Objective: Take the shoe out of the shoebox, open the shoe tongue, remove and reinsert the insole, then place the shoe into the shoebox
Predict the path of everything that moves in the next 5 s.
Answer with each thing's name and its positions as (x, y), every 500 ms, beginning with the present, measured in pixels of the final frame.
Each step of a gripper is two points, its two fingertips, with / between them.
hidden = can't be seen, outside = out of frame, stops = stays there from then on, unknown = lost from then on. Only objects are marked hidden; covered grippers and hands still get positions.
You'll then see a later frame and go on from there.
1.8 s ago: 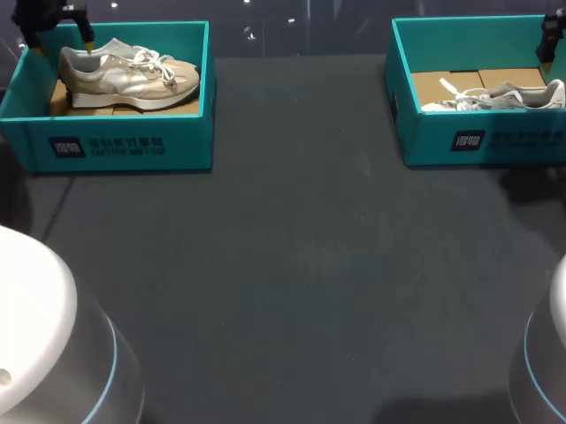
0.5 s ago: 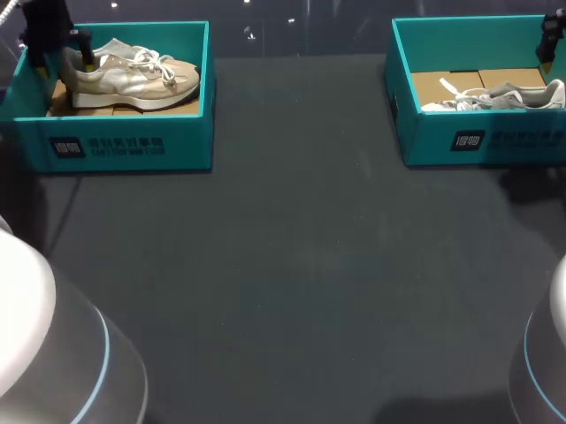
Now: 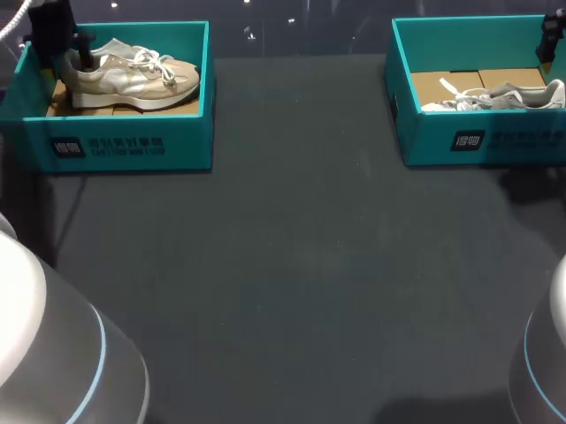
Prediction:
beige and white sneaker: (128, 77) (128, 77) (131, 78) (128, 71) (118, 50) (108, 25) (111, 5) (129, 7) (168, 39) (213, 104) (257, 169)
robot's left gripper: (86, 77)/(57, 78) (84, 80)/(57, 80) (72, 83)/(64, 83) (70, 82)/(62, 82) (58, 60)/(50, 61) (48, 38)/(40, 39) (44, 11)/(35, 11) (55, 7)/(46, 7) (89, 49)/(79, 49) (132, 122)/(122, 121) (167, 162)/(156, 161)

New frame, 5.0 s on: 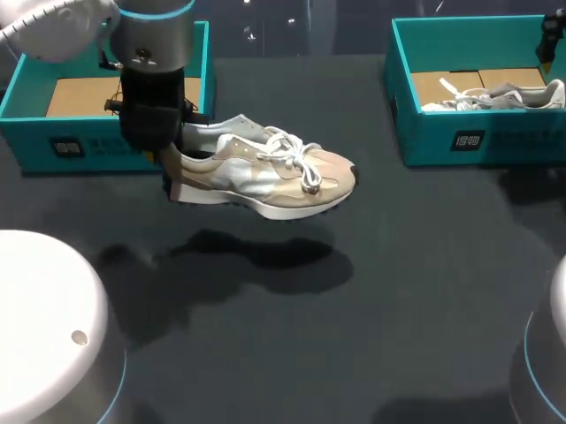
beige and white sneaker: (257, 169) (297, 208) (303, 207) (316, 222) (334, 244) (337, 253) (336, 261) stops
robot's left gripper: (167, 162)/(156, 161) (207, 200)/(197, 199) (211, 197)/(201, 196) (229, 219)/(219, 219) (249, 241)/(239, 241) (252, 253)/(243, 253) (254, 260)/(245, 259) (253, 263)/(244, 263) (260, 262)/(234, 261) (278, 251)/(229, 255) (262, 220)/(212, 241)

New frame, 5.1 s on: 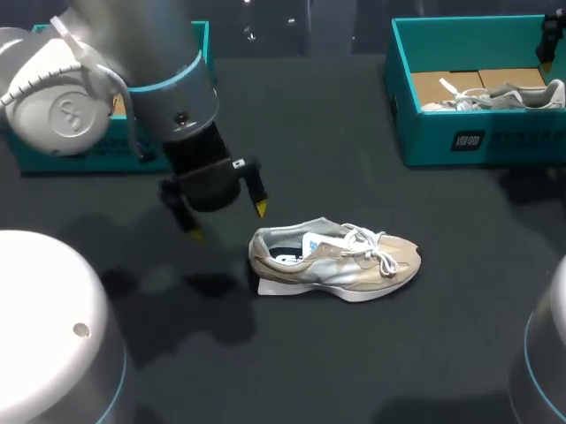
robot's left gripper: (256, 215)/(205, 237) (239, 209)/(194, 240) (211, 206)/(183, 249) (196, 214)/(186, 258) (190, 231)/(177, 274) (186, 226)/(177, 267) (183, 240)/(179, 279) (191, 245)/(189, 286) (211, 247)/(210, 289) (228, 244)/(231, 285) (241, 244)/(246, 285)

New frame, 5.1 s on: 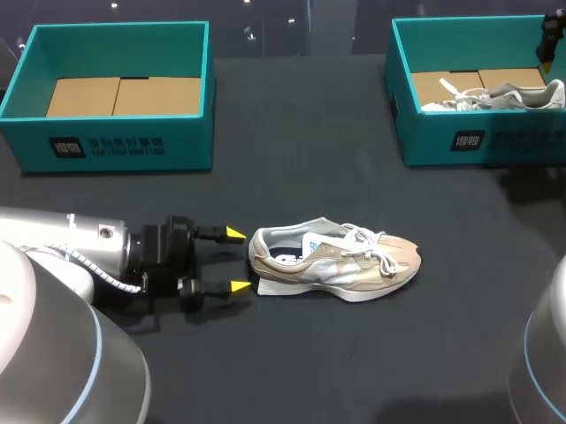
robot's left gripper: (244, 244)/(248, 285) (258, 246)/(262, 287) (269, 244)/(273, 284) (279, 245)/(282, 284) (287, 245)/(290, 284) (290, 246)/(290, 281) (287, 246)/(286, 281) stops
robot's right gripper: (545, 70)/outside (545, 70)/outside (545, 70)/outside (545, 70)/outside (545, 70)/outside (545, 70)/outside (545, 70)/outside (545, 70)/outside (545, 70)/outside (517, 78)/outside (462, 104)/(518, 99)

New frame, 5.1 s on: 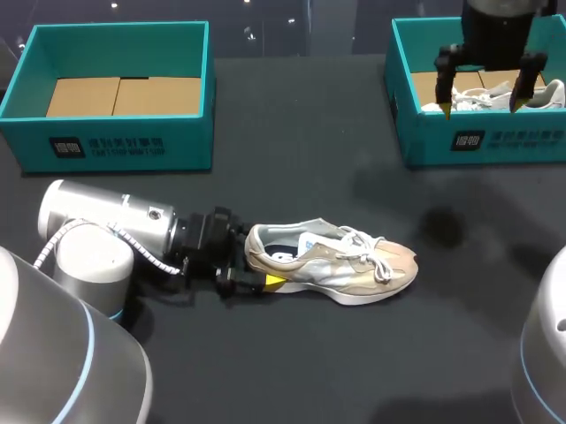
robot's right gripper: (449, 113)/(506, 109) (395, 141)/(454, 140) (392, 141)/(451, 139) (351, 188)/(408, 186) (341, 201)/(397, 197) (316, 211)/(370, 205) (305, 228)/(355, 218) (294, 240)/(341, 227) (295, 251)/(339, 235) (301, 254)/(343, 236) (315, 256)/(356, 239)

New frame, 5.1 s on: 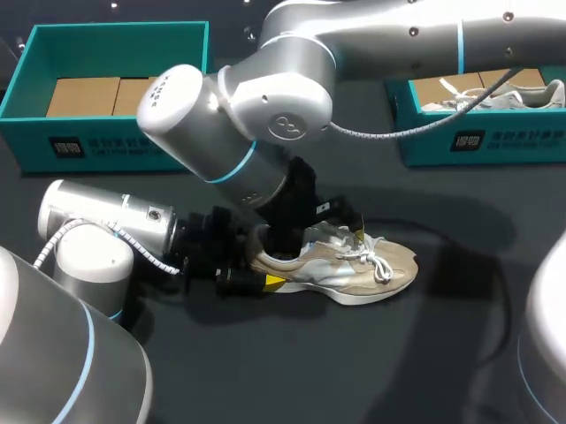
robot's right gripper: (317, 256)/(359, 239) (317, 253)/(362, 238) (322, 250)/(352, 240) (334, 240)/(337, 239) (352, 235)/(353, 235) (366, 236)/(368, 235) (394, 245)/(396, 244) (395, 252)/(413, 252) (400, 253)/(422, 253) (390, 227)/(413, 221) (350, 207)/(351, 207)

